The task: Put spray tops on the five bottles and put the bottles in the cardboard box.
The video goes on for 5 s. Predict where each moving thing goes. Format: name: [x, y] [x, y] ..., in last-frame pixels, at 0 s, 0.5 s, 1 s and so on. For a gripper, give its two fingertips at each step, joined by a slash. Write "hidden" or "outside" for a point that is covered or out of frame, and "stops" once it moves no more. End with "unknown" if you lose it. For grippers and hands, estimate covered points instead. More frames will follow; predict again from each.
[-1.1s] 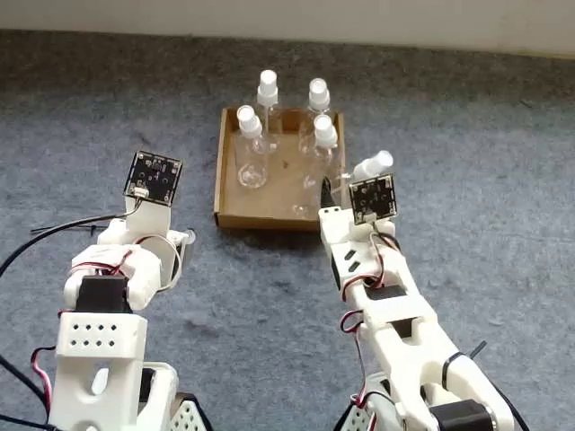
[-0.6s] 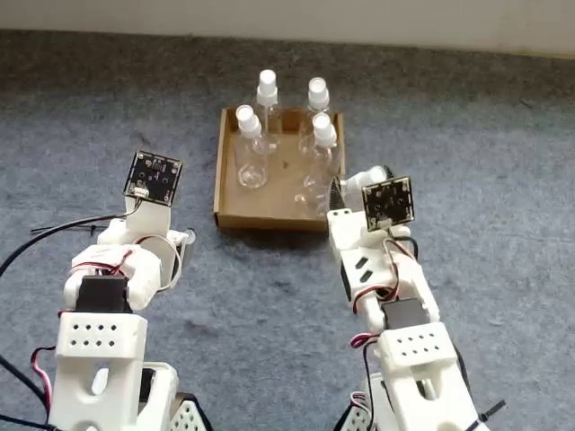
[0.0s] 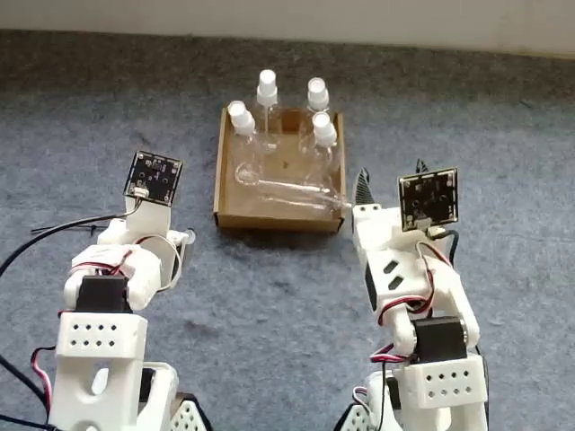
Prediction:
left gripper: [142, 249]/[162, 251] [142, 249]/[162, 251] [142, 249]/[162, 252] [143, 250]/[163, 252] [143, 250]/[163, 252] [143, 250]/[163, 252] [138, 250]/[158, 252] [115, 251]/[135, 252] [102, 262]/[121, 261] [110, 279]/[126, 279] [134, 274]/[150, 275]
right gripper: [364, 168]/[420, 160] [367, 197]/[409, 194] [387, 227]/[409, 227] [401, 240]/[411, 243] [403, 215]/[416, 222] [398, 236]/[408, 243] [385, 227]/[398, 236] [384, 220]/[396, 229] [385, 218]/[397, 225] [392, 224]/[403, 229] [396, 241]/[406, 243]

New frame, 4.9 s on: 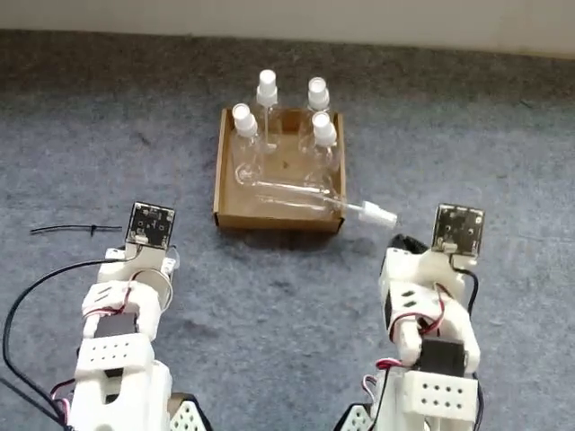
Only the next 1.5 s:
left gripper: [135, 277]/[151, 278] [128, 262]/[146, 263] [127, 262]/[145, 260] [126, 262]/[144, 258]
right gripper: [398, 234]/[408, 237] [389, 266]/[398, 267] stops

